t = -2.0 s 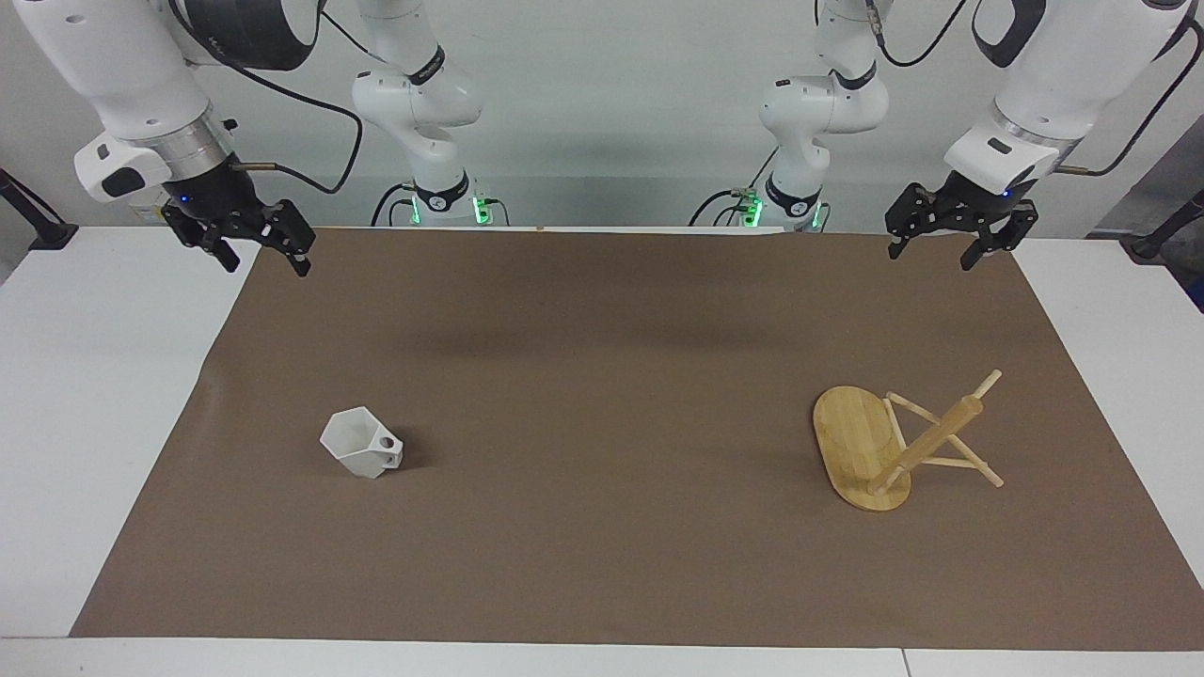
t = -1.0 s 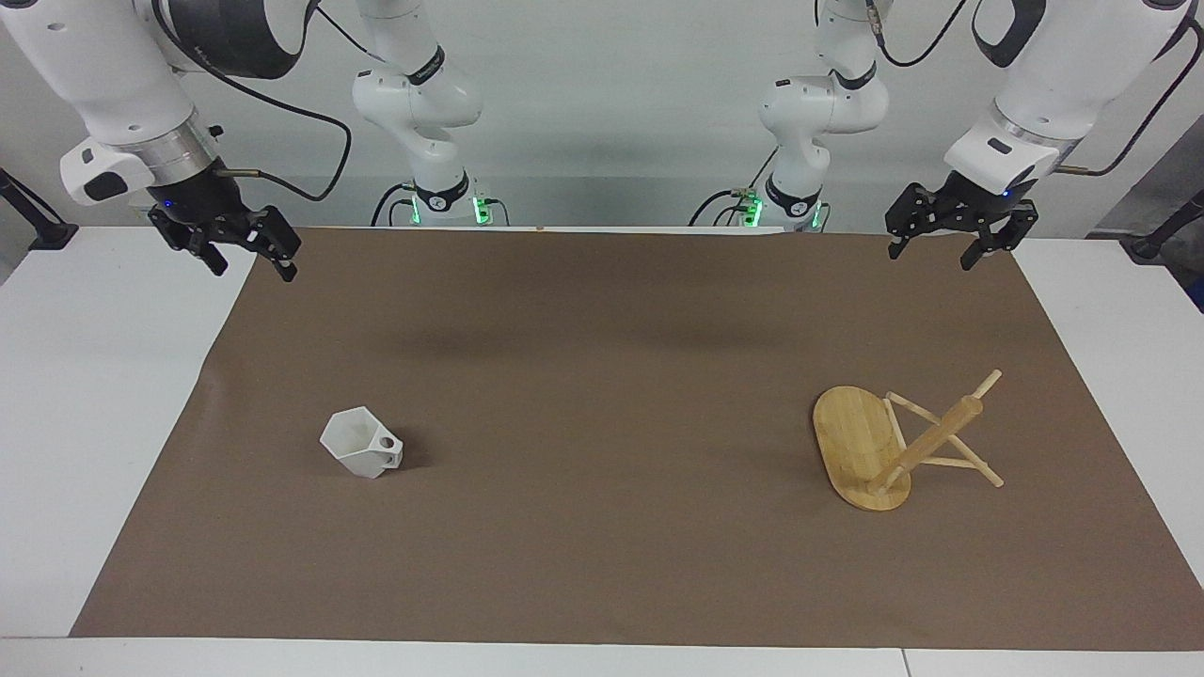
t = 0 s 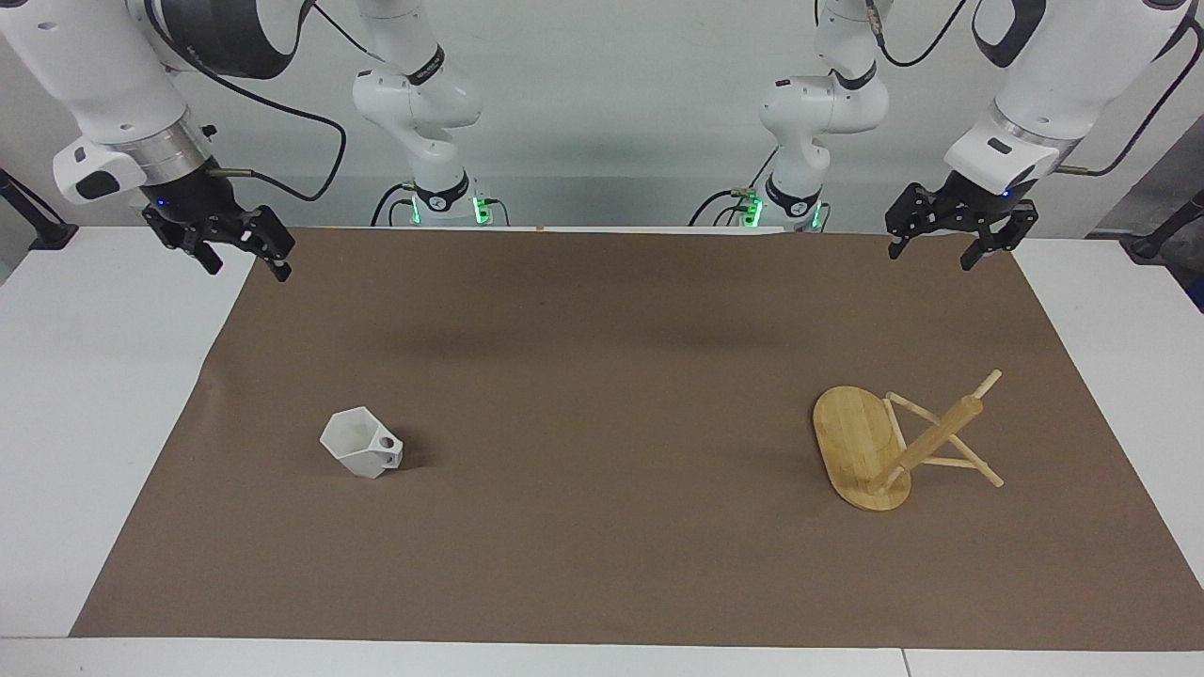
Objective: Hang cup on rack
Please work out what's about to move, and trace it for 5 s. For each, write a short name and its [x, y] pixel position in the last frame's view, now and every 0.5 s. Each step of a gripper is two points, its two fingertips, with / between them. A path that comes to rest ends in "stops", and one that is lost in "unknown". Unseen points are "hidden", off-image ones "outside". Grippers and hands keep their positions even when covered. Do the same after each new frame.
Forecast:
white faceted cup: [361, 442] [361, 442] [361, 442] [361, 442] [361, 442] [361, 442] [358, 444] [355, 450] [361, 458] [438, 401] [565, 351]
robot's right gripper: [218, 270]/[283, 276] [201, 279]/[266, 282] [229, 339]/[291, 343] [237, 399]/[296, 405] [270, 433]/[328, 436] [278, 447]/[335, 451] [293, 452]/[335, 454] [326, 457]/[333, 457] [330, 444]/[337, 444] [400, 403]/[406, 402] [553, 351]/[558, 348]

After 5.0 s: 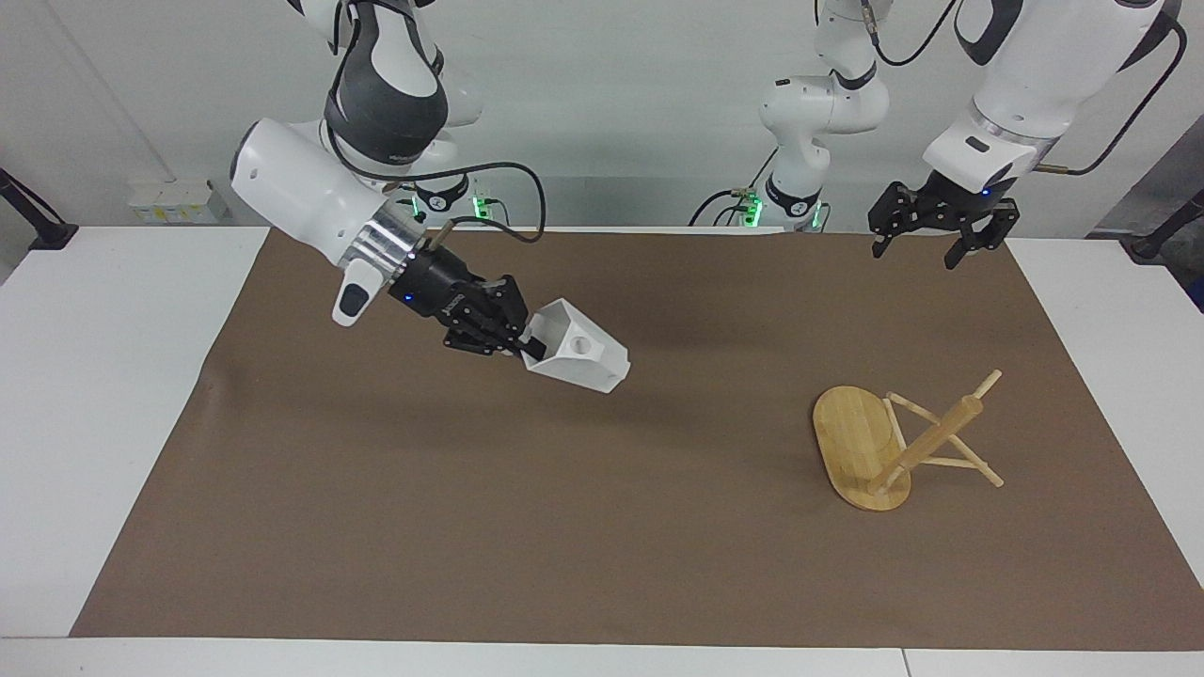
white faceted cup: [574, 348] [637, 303] [667, 284] [672, 282] [684, 281] [708, 278] [723, 276] [727, 276] [729, 276] [731, 280] [746, 297]
robot's left gripper: [880, 254]/[947, 260] [851, 269]/[901, 257] [824, 288]/[840, 256] [803, 323]/[793, 270] [759, 337]/[743, 273] [744, 325]/[728, 260] [746, 324]/[730, 259] [756, 329]/[739, 264] [753, 325]/[739, 272] [753, 324]/[740, 272] [779, 334]/[762, 283]
robot's right gripper: [561, 347]/[566, 344] [618, 312]/[622, 307] [634, 304]/[638, 299] [634, 304]/[638, 299] [650, 298]/[654, 293] [685, 296]/[690, 291] [687, 295]/[692, 290] [689, 293]/[694, 288] [688, 293]/[693, 288] [689, 293]/[694, 287] [673, 304]/[703, 271]

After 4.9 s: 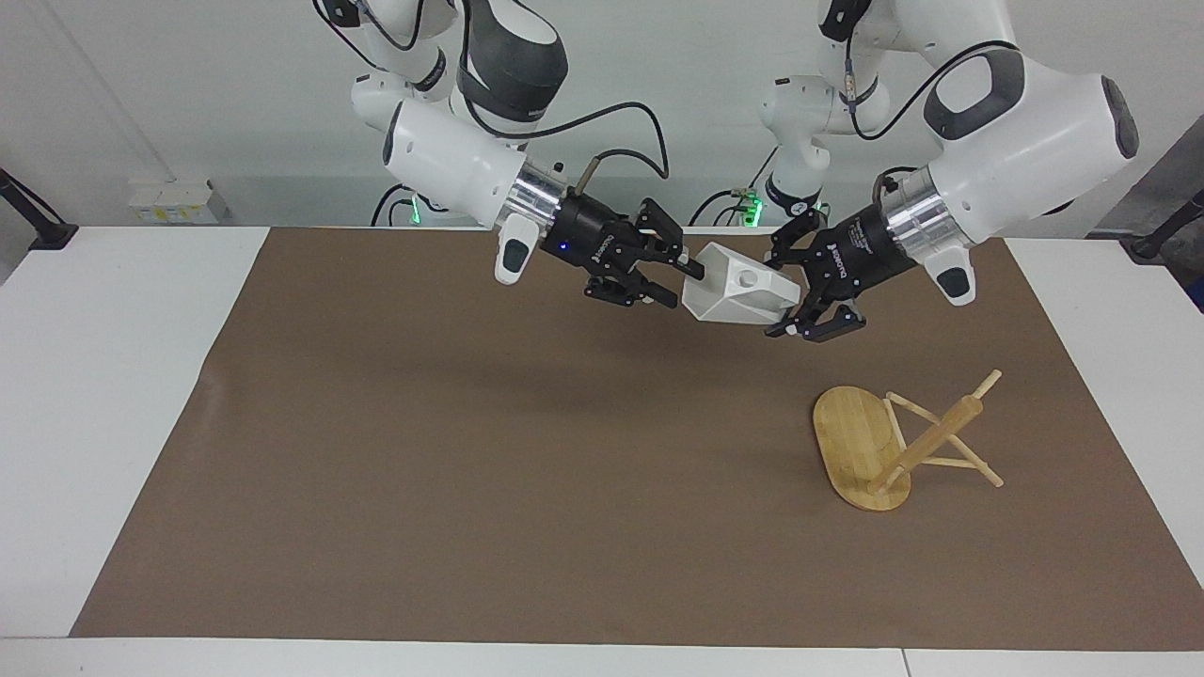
white faceted cup: [739, 288] [768, 326] [788, 349] [822, 361] [856, 390] [879, 403] [892, 421] stops
robot's left gripper: [768, 329]/[752, 279] [803, 357]/[779, 308] [836, 374]/[803, 331] [880, 372]/[841, 337] [900, 389]/[854, 364] [913, 391]/[866, 369] [920, 387]/[871, 365] [935, 355]/[873, 325] [940, 322]/[885, 281] [918, 306]/[894, 261] [902, 291]/[920, 260]
robot's right gripper: [679, 300]/[701, 277] [637, 323]/[682, 280] [400, 410]/[462, 393] [248, 386]/[318, 385] [213, 303]/[286, 311] [217, 263]/[288, 274] [229, 272]/[297, 281] stops

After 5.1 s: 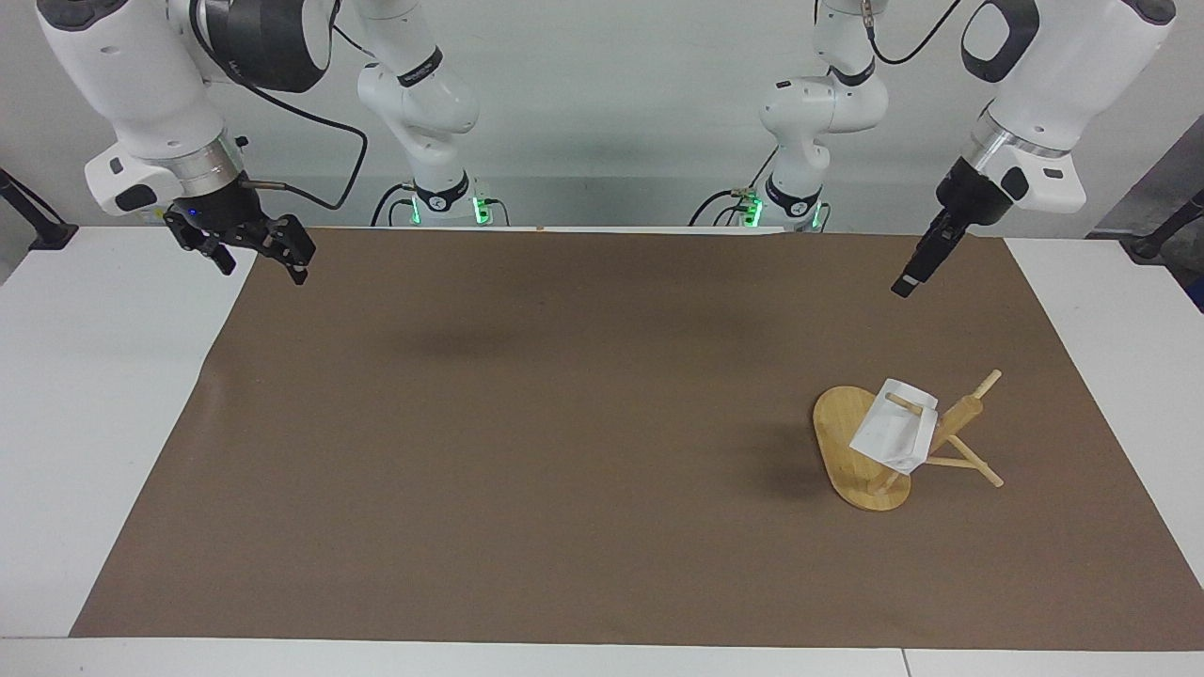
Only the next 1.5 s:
robot's left gripper: [902, 285]/[930, 259] [923, 261]/[983, 255] [941, 240]/[1010, 245] [914, 215]/[987, 225]

